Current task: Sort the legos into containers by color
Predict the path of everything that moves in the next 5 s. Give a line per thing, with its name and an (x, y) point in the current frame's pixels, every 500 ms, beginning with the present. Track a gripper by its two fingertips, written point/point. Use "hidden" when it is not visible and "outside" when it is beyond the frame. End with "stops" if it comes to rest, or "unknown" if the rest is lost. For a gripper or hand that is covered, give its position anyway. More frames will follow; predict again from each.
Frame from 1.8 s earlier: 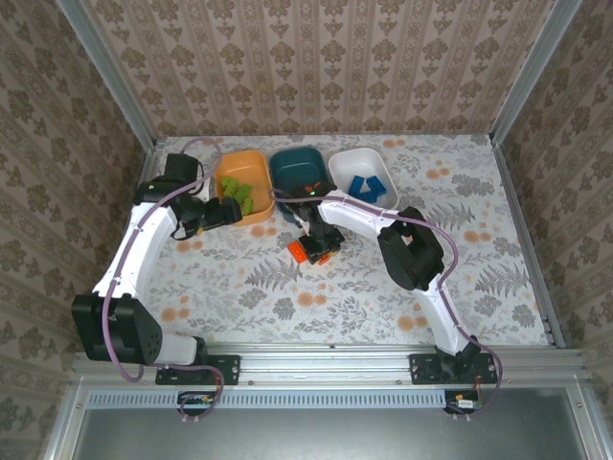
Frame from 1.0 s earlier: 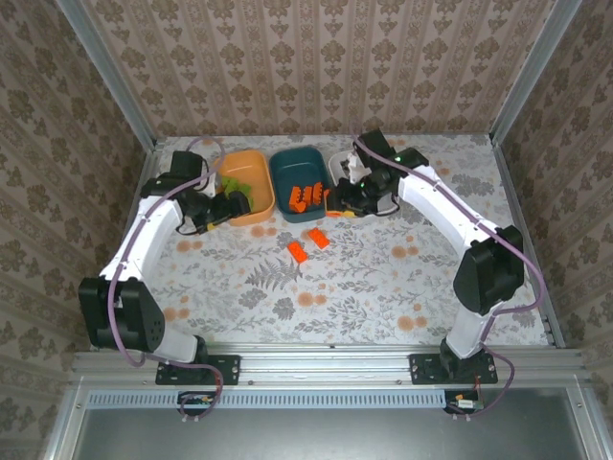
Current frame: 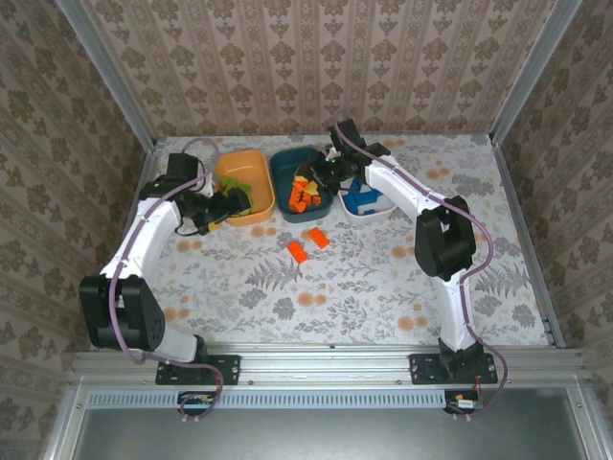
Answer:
orange lego brick: (303, 188) (296, 172) (287, 168) stops
robot's left gripper: (222, 223)/(247, 208) (219, 227)/(244, 211) (210, 232)/(238, 216) (205, 239)/(235, 222) (206, 235)/(236, 218) (224, 225)/(254, 211) (228, 223)/(258, 210) (230, 225)/(261, 213) (224, 232)/(255, 220) (220, 231)/(251, 218) (216, 236)/(247, 222)
robot's right gripper: (297, 180)/(304, 188) (293, 165)/(299, 174) (285, 161)/(290, 169) (283, 157)/(291, 170) (285, 157)/(296, 171) (294, 137)/(312, 147) (310, 196)/(331, 193) (310, 230)/(329, 219) (312, 237)/(331, 225) (313, 245)/(330, 233) (313, 245)/(327, 235)

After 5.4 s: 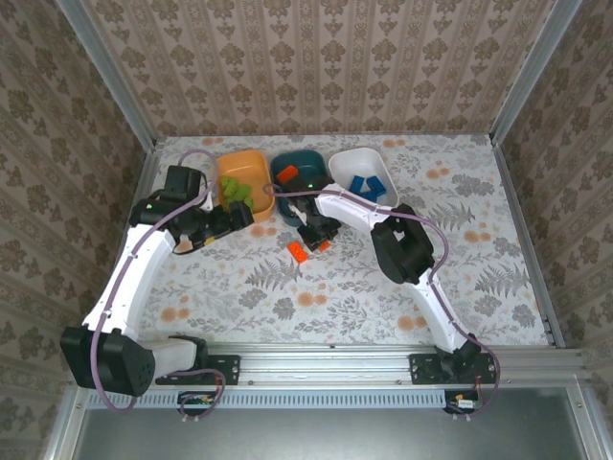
orange lego brick: (321, 241) (326, 237) (315, 206) (305, 182) (297, 174) (291, 189) stops
robot's left gripper: (217, 235)/(248, 221) (224, 231)/(253, 217) (235, 224)/(264, 210) (240, 223)/(268, 210) (243, 216)/(270, 203) (242, 214)/(269, 201) (242, 214)/(269, 200) (242, 218)/(269, 206) (249, 226)/(278, 215) (256, 229)/(287, 221) (273, 249)/(306, 244)
robot's right gripper: (317, 246)/(327, 239) (321, 239)/(332, 235) (312, 186)/(321, 193) (302, 174)/(308, 183) (296, 164)/(303, 174) (295, 166)/(303, 178) (293, 169)/(301, 181) (288, 171)/(299, 182) (297, 174)/(311, 185) (324, 204)/(344, 212) (352, 228)/(372, 236)

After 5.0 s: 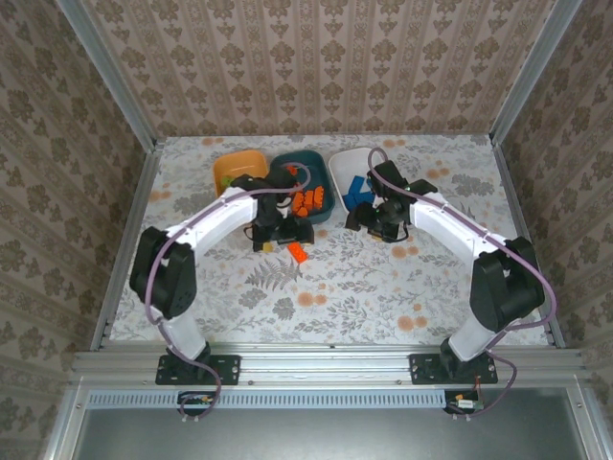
orange lego brick: (286, 174) (286, 174) (286, 174) (285, 172) (281, 170) hidden hidden hidden (293, 189) stops
orange lego brick: (297, 252) (297, 252) (297, 252) (297, 252) (297, 254) (298, 253) (298, 252) (298, 252) (298, 252) (302, 254) (308, 241)
robot's left gripper: (273, 249)/(306, 244) (271, 261)/(303, 250) (277, 258)/(305, 245) (291, 254)/(310, 244) (285, 266)/(302, 259) (284, 262)/(303, 256) (269, 251)/(294, 242) (217, 249)/(243, 228) (221, 246)/(249, 227) (224, 244)/(252, 226) (226, 234)/(255, 216)
robot's right gripper: (352, 228)/(372, 235) (354, 229)/(374, 236) (358, 230)/(378, 237) (366, 231)/(385, 239) (367, 231)/(385, 239) (365, 232)/(383, 240) (334, 233)/(354, 238) (288, 256)/(309, 250) (291, 262)/(310, 252) (299, 261)/(310, 255) (305, 251)/(315, 249)

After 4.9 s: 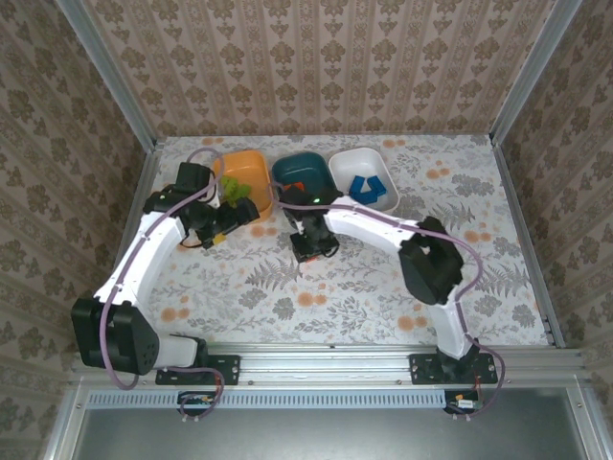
orange lego brick: (308, 252) (308, 198) (305, 197) (301, 195) (293, 194) stops
robot's left gripper: (226, 236)/(255, 219) (227, 229)/(256, 211) (228, 227)/(256, 209) (238, 224)/(265, 208) (242, 221)/(268, 205) (242, 221)/(268, 205) (233, 205)/(262, 192) (195, 204)/(232, 199) (179, 210)/(217, 205) (167, 220)/(201, 212) (176, 216)/(209, 212)
robot's right gripper: (305, 257)/(315, 254) (303, 200)/(312, 206) (293, 179)/(301, 186) (298, 185)/(305, 193) (296, 184)/(308, 195) (296, 176)/(313, 189) (320, 176)/(351, 177) (400, 202)/(438, 196) (417, 216)/(452, 217) (413, 216)/(445, 216) (411, 210)/(444, 209)

